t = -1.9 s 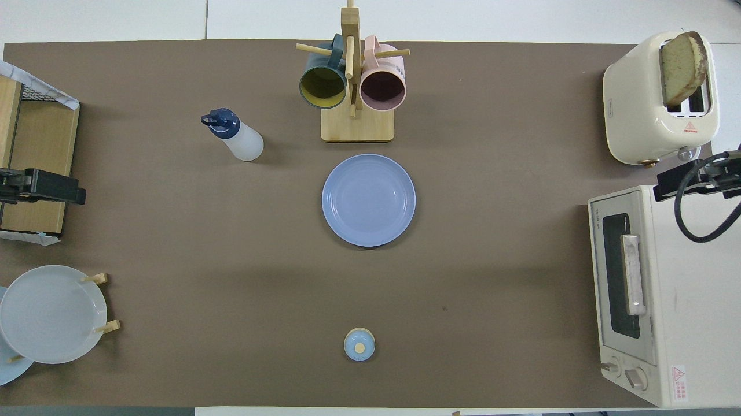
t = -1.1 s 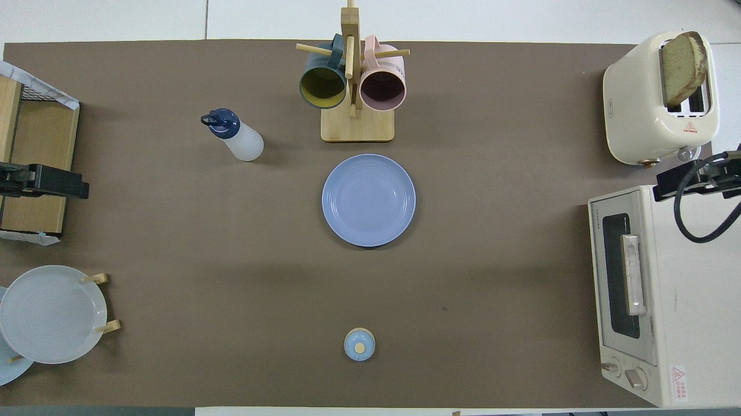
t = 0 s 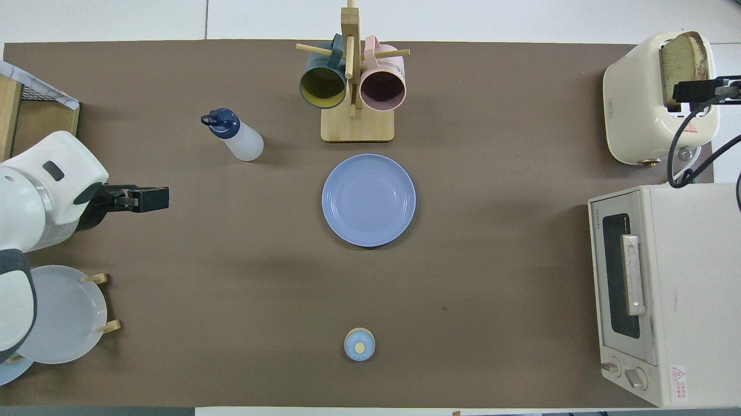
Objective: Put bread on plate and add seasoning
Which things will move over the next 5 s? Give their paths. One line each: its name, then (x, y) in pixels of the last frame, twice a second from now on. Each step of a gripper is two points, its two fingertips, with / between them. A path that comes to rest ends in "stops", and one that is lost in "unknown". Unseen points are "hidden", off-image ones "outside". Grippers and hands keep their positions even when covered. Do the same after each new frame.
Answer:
slice of bread: (684, 70) (684, 70) (684, 70) (684, 70) (684, 70) (687, 63) (688, 52) (636, 75) (522, 124) (392, 187) (370, 201)
robot's left gripper: (162, 192)/(106, 189) (217, 198)/(166, 198) (238, 203)/(190, 202) (260, 200)/(217, 197) (271, 198)/(230, 195) (274, 186)/(234, 183) (259, 166)/(219, 166) (258, 151)/(218, 152) (250, 140)/(208, 138) (251, 133)/(210, 132) (256, 132)/(215, 134)
robot's right gripper: outside/(679, 90) (724, 71)/(668, 79) (724, 70)/(673, 78) (718, 70)/(674, 77) (712, 71)/(674, 77) (704, 72)/(697, 74) (717, 46)/(711, 48) (629, 76)/(624, 78) (496, 141)/(491, 141) (392, 189)/(388, 189) (372, 204)/(368, 205)

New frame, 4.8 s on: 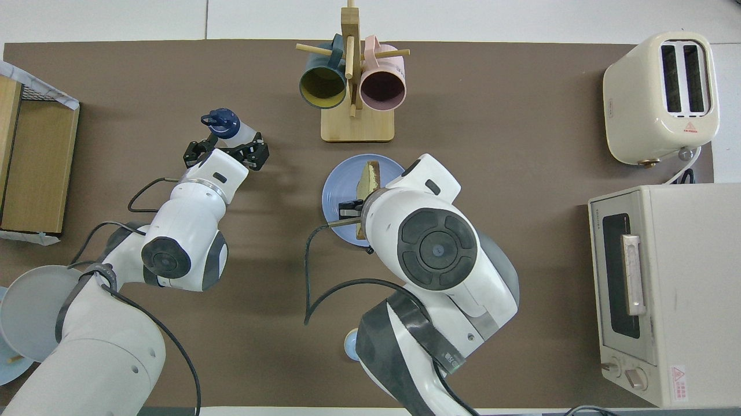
slice of bread: (368, 200) (375, 203) (382, 207) (391, 208) (394, 208) (394, 208) (394, 207) (396, 199) (391, 198) (381, 198) (370, 198)
seasoning bottle with blue cap: (236, 135) (236, 132) (236, 128) (236, 125) (230, 121) (221, 109) (212, 93) (208, 81) (206, 88) (186, 97) (154, 106)
robot's left gripper: (257, 134)/(216, 134) (262, 128)/(222, 130) (261, 123)/(220, 124) (255, 121)/(229, 122) (245, 114)/(222, 115) (236, 97)/(215, 98) (229, 85)/(208, 85) (228, 87)/(206, 85) (227, 98)/(204, 92) (203, 107)/(179, 99) (167, 134)/(145, 119)
robot's right gripper: (373, 203)/(369, 204) (377, 210)/(373, 210) (397, 214)/(393, 214) (410, 216)/(406, 216) (415, 214)/(412, 214) (415, 214)/(411, 214) (409, 207)/(405, 206) (408, 204)/(404, 203) (403, 205)/(400, 204) (386, 209)/(382, 208) (377, 206)/(373, 205)

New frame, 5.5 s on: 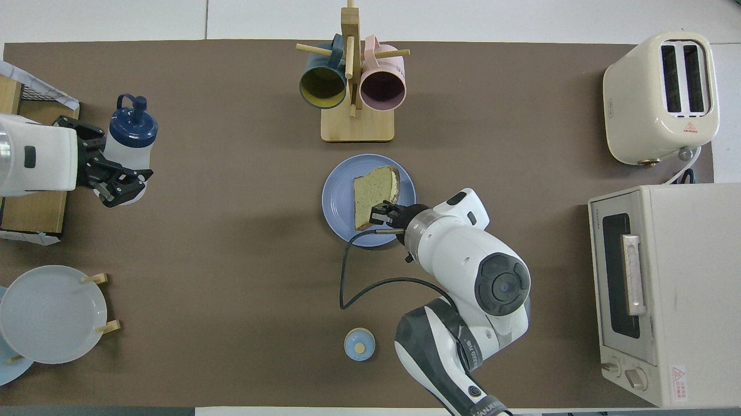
seasoning bottle with blue cap: (128, 153) (121, 171) (124, 188) (141, 196) (178, 208) (199, 221) (220, 238) (224, 243) stops
robot's left gripper: (146, 173)/(130, 153) (136, 193)/(123, 170) (138, 212)/(130, 186) (157, 221)/(152, 195) (182, 232)/(179, 206) (202, 246)/(198, 220) (219, 263)/(216, 237) (226, 268)/(222, 241) (230, 269)/(226, 243) stops
robot's right gripper: (387, 206)/(383, 205) (401, 208)/(398, 207) (410, 215)/(391, 211) (416, 220)/(375, 213) (424, 204)/(378, 194) (442, 209)/(388, 195) (379, 229)/(331, 217) (316, 233)/(270, 224) (287, 235)/(259, 230) (285, 232)/(261, 228) (285, 227)/(261, 223)

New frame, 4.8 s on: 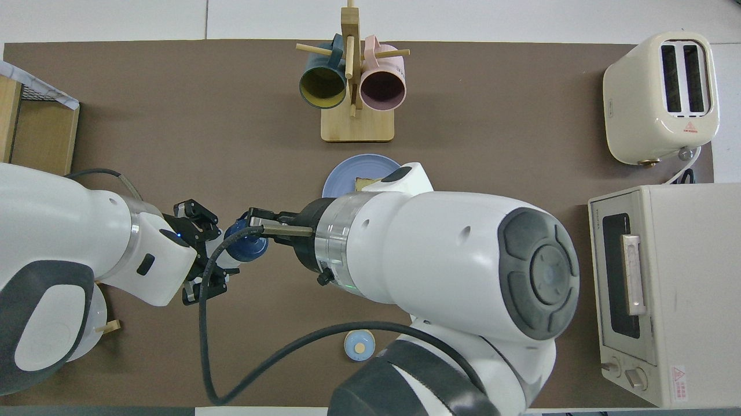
seasoning bottle with blue cap: (228, 247) (229, 247) (230, 247) (230, 247) (230, 245) (231, 248) (230, 248) (229, 245) (237, 230) (255, 209) (271, 196)
robot's left gripper: (233, 270)/(229, 244) (234, 270)/(230, 244) (234, 270)/(230, 245) (235, 271)/(231, 245) (235, 270)/(231, 244) (238, 271)/(234, 245) (237, 272)/(233, 246) (234, 269)/(230, 243) (239, 250)/(233, 224) (252, 230)/(246, 205) (260, 212)/(255, 187)
robot's right gripper: (285, 227)/(261, 223) (282, 227)/(263, 223) (276, 224)/(269, 223) (275, 223)/(272, 222) (276, 207)/(274, 206) (289, 191)/(287, 189) (357, 183)/(318, 169) (521, 163)/(466, 160) (658, 190)/(596, 188) (678, 200)/(614, 196) (682, 195)/(619, 191)

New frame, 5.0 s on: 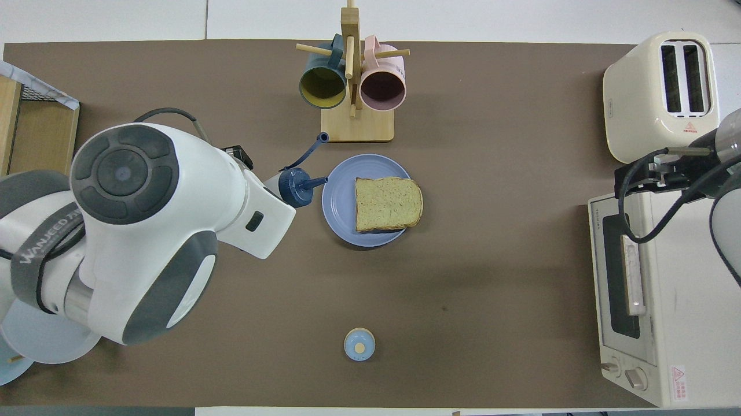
seasoning bottle with blue cap: (271, 196) (285, 188) (306, 185) (304, 186) (299, 188) (301, 187) (300, 186) (306, 189) (307, 181) (283, 160) (298, 168)
robot's left gripper: (260, 213)/(254, 187) (272, 200)/(268, 176) (272, 197)/(270, 172) (277, 204)/(277, 179) (285, 196)/(288, 172) (285, 191)/(291, 166) (283, 190)/(291, 166) (290, 192)/(299, 169) (298, 189)/(308, 167) (261, 160)/(268, 137) (300, 183)/(310, 161)
robot's right gripper: (682, 195)/(619, 191) (688, 193)/(625, 188) (696, 191)/(633, 188) stops

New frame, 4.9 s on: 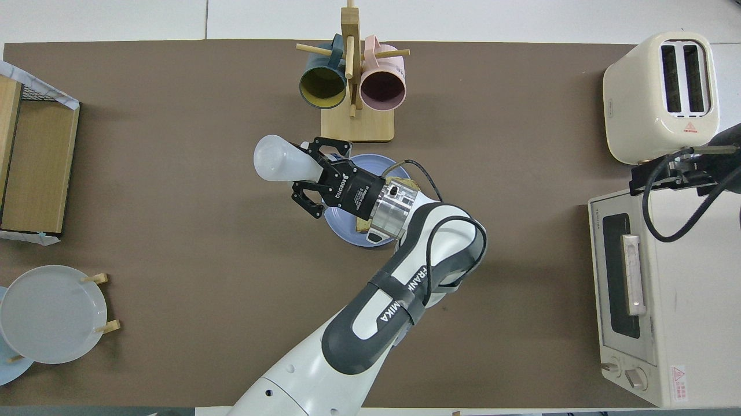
seasoning bottle with blue cap: (293, 164) (319, 188) (270, 148) (278, 151) (311, 186) (296, 192) (266, 190) hidden (205, 109) (188, 105) (181, 101)
robot's left gripper: (289, 175)/(299, 153) (306, 189)/(316, 167) (248, 149)/(255, 126) (290, 173)/(299, 151) (295, 188)/(300, 165) (279, 196)/(278, 170) (249, 188)/(240, 160) (230, 162)/(215, 136) (209, 134)/(189, 112) (197, 123)/(174, 106) (211, 123)/(188, 115)

